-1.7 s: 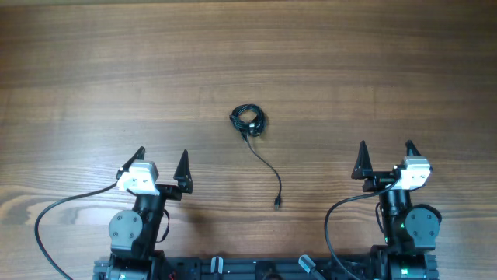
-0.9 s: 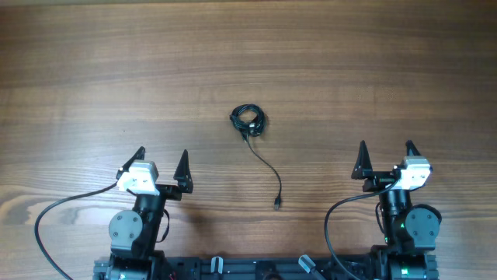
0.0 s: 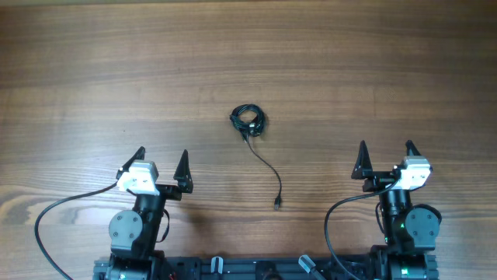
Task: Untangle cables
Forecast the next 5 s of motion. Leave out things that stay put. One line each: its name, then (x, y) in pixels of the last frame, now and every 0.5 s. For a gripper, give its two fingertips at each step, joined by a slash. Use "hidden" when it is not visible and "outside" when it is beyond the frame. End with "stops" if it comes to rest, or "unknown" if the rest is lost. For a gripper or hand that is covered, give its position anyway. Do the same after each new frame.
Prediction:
robot's left gripper: (144, 147)/(185, 151) (144, 147)/(185, 151) (145, 150)/(184, 152) (142, 150)/(181, 151) (141, 142)/(181, 142) (148, 129)/(186, 128) (150, 121)/(188, 116) (177, 117)/(211, 115) (183, 126)/(214, 116) (170, 118)/(205, 106) (201, 122)/(230, 114)

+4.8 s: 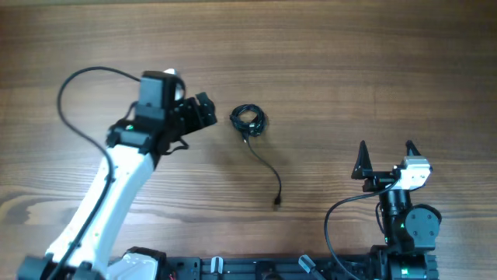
tangled black cable bundle: (251, 129) (251, 129) (251, 130) (251, 130) (251, 130) (250, 130) (244, 135) (246, 140) (254, 142) (262, 145) (261, 145)
robot's left gripper: (184, 119)/(216, 107) (215, 124)/(237, 117) (238, 137)/(249, 135) (240, 136)/(249, 134) (240, 136)/(249, 134) (241, 136)/(247, 134) (238, 134)/(238, 134) (231, 138)/(267, 128) (208, 112)/(243, 121) (242, 137)/(250, 138) (228, 130)/(231, 129)

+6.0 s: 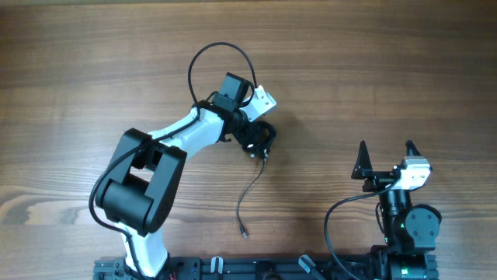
tangled black cable bundle: (259, 145) (260, 140) (260, 135) (260, 131) (260, 131) (262, 133) (246, 137) (204, 136) (209, 131) (209, 131) (228, 130)
robot's left gripper: (250, 117)/(260, 131) (250, 122)/(250, 122) (226, 121)/(258, 110) (230, 143)/(250, 113) (242, 143)/(247, 121) (243, 147)/(244, 136) (229, 137)/(229, 137) (208, 120)/(214, 115) (179, 122)/(200, 106) (181, 125)/(195, 112) (205, 127)/(205, 127)
robot's right gripper: (363, 142)/(406, 142) (363, 142)/(406, 142) (363, 142)/(406, 142) (363, 142)/(406, 142) (363, 142)/(406, 142) (363, 142)/(406, 142) (363, 142)/(406, 142) (354, 144)/(390, 141) (335, 153)/(340, 158) (326, 156)/(331, 173) (315, 161)/(324, 163)

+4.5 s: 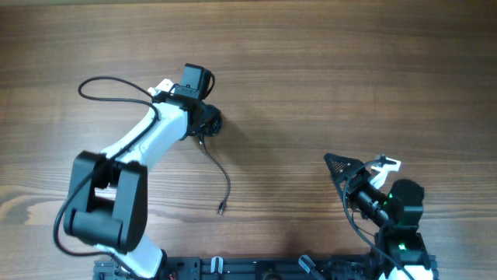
tangled black cable bundle: (209, 131) (228, 130) (248, 129) (269, 140) (282, 152) (286, 156) (286, 155) (290, 152) (295, 149) (301, 146) (322, 142)
robot's left gripper: (181, 125)/(195, 112) (205, 127)/(205, 127) (241, 118)/(241, 117) (263, 128)/(263, 128) (274, 140)/(274, 140) (279, 144)/(279, 144) (278, 143)/(278, 143) (282, 144)/(282, 144) (289, 142)/(289, 142) (290, 149)/(290, 148) (289, 149)/(289, 149)
robot's right gripper: (326, 156)/(331, 173) (315, 161)/(324, 163) (317, 159)/(321, 151) (305, 166)/(309, 158) (298, 159)/(306, 149) (302, 151)/(312, 145) (302, 153)/(312, 149) (305, 147)/(316, 145) (303, 143)/(305, 142) (314, 138)/(314, 138) (339, 146)/(340, 146)

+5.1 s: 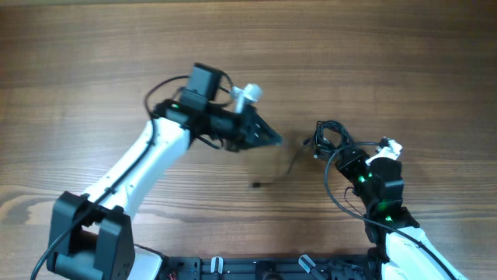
tangled black cable bundle: (326, 142) (309, 147) (291, 153) (294, 138) (286, 128) (279, 141) (282, 143) (285, 145) (289, 147) (297, 145) (301, 144)
robot's left gripper: (280, 140)/(280, 140) (262, 134)/(278, 125) (283, 146)/(288, 146) (288, 128)/(289, 128) (278, 118)/(278, 117) (271, 140)/(271, 139) (271, 141)/(272, 140) (284, 152)/(284, 151) (281, 157)/(281, 156) (288, 147)/(289, 146) (297, 151)/(298, 151)
robot's right gripper: (343, 144)/(343, 144) (308, 149)/(308, 149) (306, 148)/(306, 148) (310, 142)/(311, 143) (304, 148)/(311, 155) (307, 142)/(309, 148) (305, 149)/(306, 159) (297, 147)/(298, 155) (303, 137)/(303, 147) (303, 139)/(303, 148) (305, 139)/(305, 139)

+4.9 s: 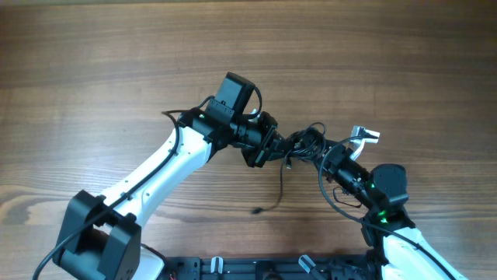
tangled black cable bundle: (303, 146) (291, 137) (282, 135) (280, 139) (278, 144) (283, 136) (287, 127) (280, 119) (266, 111) (264, 111) (281, 120)
robot's left gripper: (297, 153)/(297, 152) (282, 133)/(282, 132) (272, 131)/(273, 131) (266, 141)/(266, 140) (267, 142)/(267, 142) (276, 133)/(276, 133) (281, 123)/(281, 123) (269, 112)/(270, 111) (261, 108)/(261, 108) (254, 105)/(254, 105) (277, 119)/(277, 119)
robot's right gripper: (305, 138)/(305, 139) (301, 148)/(303, 150) (292, 152)/(296, 158) (291, 150)/(293, 160) (298, 146)/(299, 160) (296, 151)/(298, 162) (291, 153)/(297, 159) (283, 174)/(287, 167) (289, 156)/(291, 156) (268, 165)/(276, 160) (261, 161)/(273, 159)

